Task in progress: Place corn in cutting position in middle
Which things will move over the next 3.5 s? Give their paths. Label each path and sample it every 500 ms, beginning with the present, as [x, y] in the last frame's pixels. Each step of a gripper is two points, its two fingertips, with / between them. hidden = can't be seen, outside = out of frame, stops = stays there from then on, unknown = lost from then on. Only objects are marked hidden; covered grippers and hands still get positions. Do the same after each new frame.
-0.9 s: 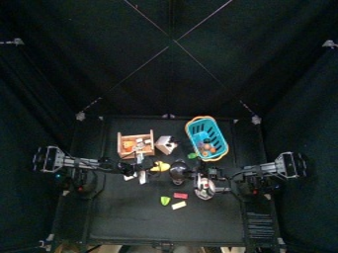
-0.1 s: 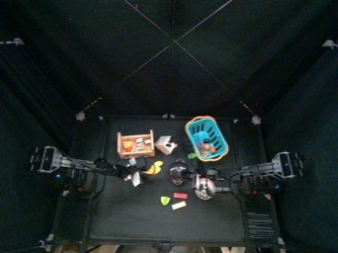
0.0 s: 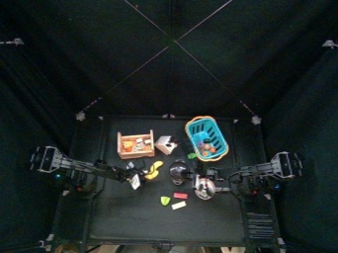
yellow toy corn: [151, 175] [149, 187] [157, 181] [157, 180] [159, 183] stops
robot's left gripper: [149, 175]/[151, 182] [145, 189]/[150, 194] [154, 183]/[158, 186] [155, 182]/[159, 184] [154, 184]/[159, 187] [154, 184]/[159, 186] [153, 178]/[156, 182] [148, 169]/[150, 176]
robot's right gripper: [179, 174]/[179, 174] [177, 175]/[177, 175] [177, 178]/[177, 178] [176, 178]/[176, 178] [174, 178]/[174, 178] [173, 181]/[173, 181] [171, 184]/[171, 184] [170, 182]/[170, 182]

